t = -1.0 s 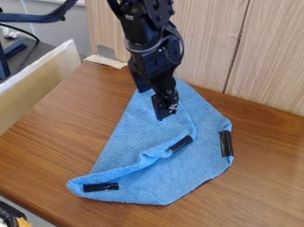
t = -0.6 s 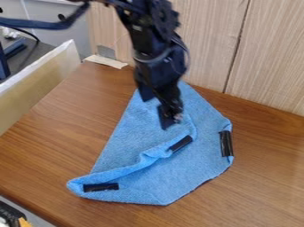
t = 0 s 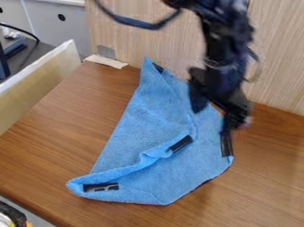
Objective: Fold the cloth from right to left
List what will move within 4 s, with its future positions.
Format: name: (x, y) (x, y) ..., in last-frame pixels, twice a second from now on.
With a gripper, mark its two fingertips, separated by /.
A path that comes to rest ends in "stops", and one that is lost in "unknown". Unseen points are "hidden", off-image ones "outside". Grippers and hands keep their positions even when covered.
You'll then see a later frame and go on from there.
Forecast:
blue cloth: (161, 145) (161, 145) (160, 145) (159, 145) (154, 147) (144, 149) (137, 150) (134, 151) (132, 153)
black robot gripper: (197, 111)/(226, 133) (215, 133)/(244, 155) (217, 142)/(237, 159) (221, 149)/(225, 153) (209, 143)/(213, 147) (182, 125)/(187, 127) (157, 118)/(163, 121) (132, 130)/(144, 135) (107, 142)/(124, 149)

